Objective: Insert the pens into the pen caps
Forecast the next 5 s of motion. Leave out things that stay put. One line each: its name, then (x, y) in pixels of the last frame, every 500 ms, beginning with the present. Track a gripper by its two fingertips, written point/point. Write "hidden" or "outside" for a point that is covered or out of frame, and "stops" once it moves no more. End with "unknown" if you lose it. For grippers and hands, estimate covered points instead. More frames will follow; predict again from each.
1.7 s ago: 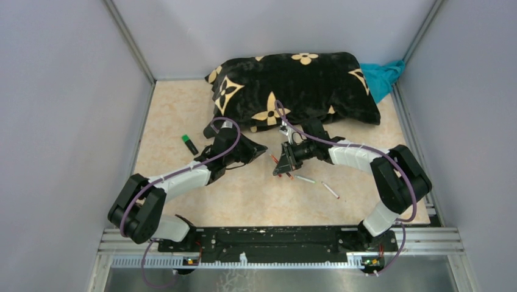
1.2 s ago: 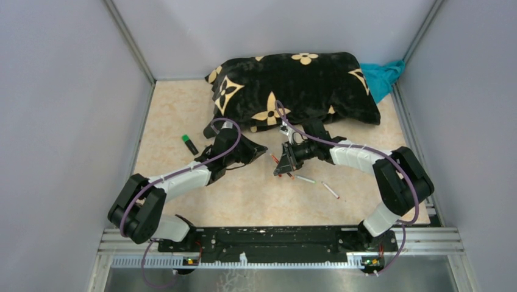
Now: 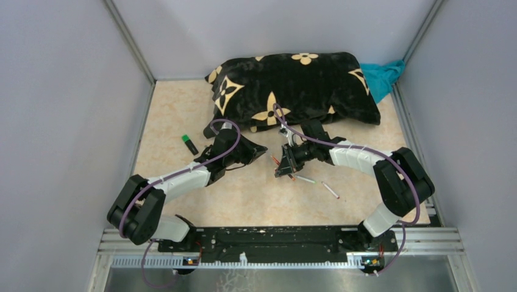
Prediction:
orange pen with clear cap: (282, 166) (282, 166) (282, 166) (281, 166) (280, 163) (279, 161) (279, 159) (279, 158) (280, 156) (281, 155) (279, 142)
robot's left gripper: (266, 149)/(266, 149) (266, 149)/(266, 149) (267, 150)/(268, 150) (268, 151)/(269, 150) (269, 146)/(269, 146) (268, 143)/(269, 143) (268, 142)/(269, 142) (270, 143)/(270, 142) (273, 144)/(276, 142) (266, 144)/(275, 137) (249, 125)/(262, 122)
robot's right gripper: (276, 175)/(276, 175) (276, 175)/(276, 174) (276, 175)/(276, 175) (275, 174)/(275, 173) (273, 170)/(273, 170) (272, 166)/(272, 166) (272, 166)/(272, 166) (272, 166)/(272, 166) (273, 162)/(273, 161) (273, 161)/(273, 160) (271, 152)/(272, 151)

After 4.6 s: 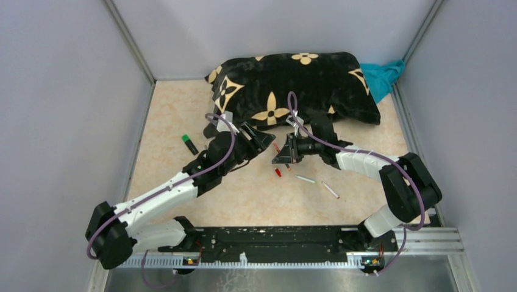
orange pen with clear cap: (281, 155) (279, 140) (279, 132) stops
robot's left gripper: (264, 143)/(274, 136) (247, 123)/(259, 121) (262, 117)/(268, 117) (270, 113)/(272, 113) (273, 112)/(273, 112) (270, 110)/(270, 110) (269, 109)/(269, 109) (271, 111)/(271, 111) stops
robot's right gripper: (273, 161)/(273, 161) (271, 149)/(271, 149) (271, 142)/(271, 142) (271, 143)/(271, 142) (271, 142)/(271, 142) (273, 144)/(273, 144) (272, 146)/(272, 145) (272, 145)/(272, 145) (271, 145)/(271, 144) (269, 141)/(270, 141) (269, 141)/(269, 140)

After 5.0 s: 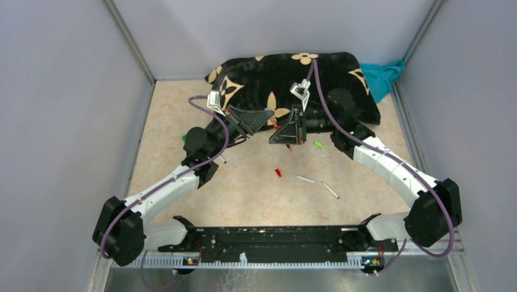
orange pen with clear cap: (279, 131) (279, 122) (280, 118) (282, 114) (282, 110) (286, 114) (288, 114) (289, 118) (290, 126) (275, 134) (235, 147)
robot's left gripper: (273, 112)/(273, 112) (273, 106)/(273, 106) (276, 102)/(276, 102) (280, 103)/(280, 103) (283, 103)/(283, 103) (283, 112)/(284, 112) (286, 153)/(290, 157) (273, 122)/(281, 134) (292, 118)/(292, 118) (280, 122)/(280, 122) (232, 138)/(232, 138)
robot's right gripper: (269, 140)/(269, 139) (268, 131)/(268, 131) (268, 124)/(268, 124) (272, 124)/(272, 123) (272, 120)/(272, 120) (272, 127)/(272, 127) (275, 119)/(275, 118) (280, 138)/(280, 137) (279, 140)/(279, 139) (280, 148)/(278, 137) (294, 155)/(297, 141)

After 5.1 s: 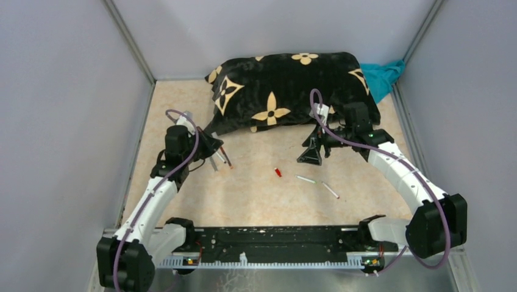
orange pen with clear cap: (223, 151) (203, 167) (205, 163) (209, 162) stops
white pen with red tip: (330, 190) (330, 190) (330, 190) (330, 190) (330, 190) (330, 190) (330, 190) (331, 183) (330, 180) (321, 167) (306, 148)
robot's left gripper: (221, 142)/(221, 142) (200, 159)/(200, 159) (202, 156)/(204, 155) (196, 146)/(203, 142) (213, 136)/(218, 132) (230, 144)/(234, 140) (233, 145)/(237, 140) (236, 143)/(240, 139) (246, 143)/(251, 139) (249, 133)/(256, 133) (260, 134)/(265, 142)
robot's right gripper: (297, 159)/(302, 145) (304, 165)/(311, 154) (307, 164)/(316, 154) (310, 162)/(319, 152) (312, 163)/(319, 154) (324, 182)/(331, 170) (330, 195)/(334, 186) (332, 189)/(334, 186) (333, 184)/(333, 184) (323, 160)/(323, 160) (306, 147)/(306, 146)

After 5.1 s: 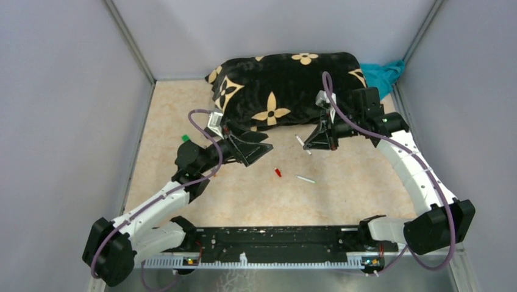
white pen with red tip: (303, 144) (301, 144) (301, 145) (304, 144) (305, 141) (305, 141) (304, 141) (309, 141) (319, 148) (324, 154) (326, 156)
robot's left gripper: (267, 135)/(272, 144) (292, 133)/(296, 139) (301, 136)/(301, 136) (301, 129)/(301, 129) (302, 129)/(302, 129) (302, 127)/(302, 127) (300, 125)/(301, 127) (267, 125)/(278, 129) (263, 153)/(275, 149) (270, 167)/(279, 162) (271, 174)/(279, 170)
robot's right gripper: (303, 145)/(303, 145) (299, 146)/(299, 145) (299, 145)/(299, 145) (298, 152)/(297, 146) (293, 142)/(293, 141) (293, 144)/(292, 141) (292, 144)/(292, 144) (301, 149)/(301, 148) (312, 154)/(312, 154) (318, 161)/(319, 160) (318, 160)/(319, 160)

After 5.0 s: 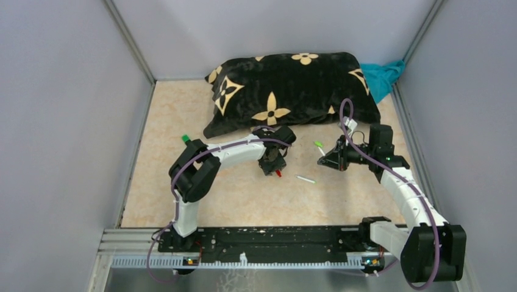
white pen with red tip: (326, 156) (326, 156) (326, 156) (325, 155) (324, 154) (322, 151) (318, 147) stops
red pen cap: (278, 172) (276, 173) (275, 174) (281, 161) (292, 138) (303, 125) (310, 127) stops
robot's left gripper: (272, 173)/(279, 169) (274, 174)/(277, 172) (276, 173)/(276, 173) (277, 155)/(277, 155) (289, 130)/(289, 130) (306, 124)/(306, 124) (311, 127)/(311, 127) stops
robot's right gripper: (318, 160)/(319, 160) (318, 160)/(318, 160) (318, 161)/(318, 160) (318, 163)/(318, 162) (318, 150)/(319, 149) (308, 151)/(308, 150) (305, 147)/(305, 146) stops

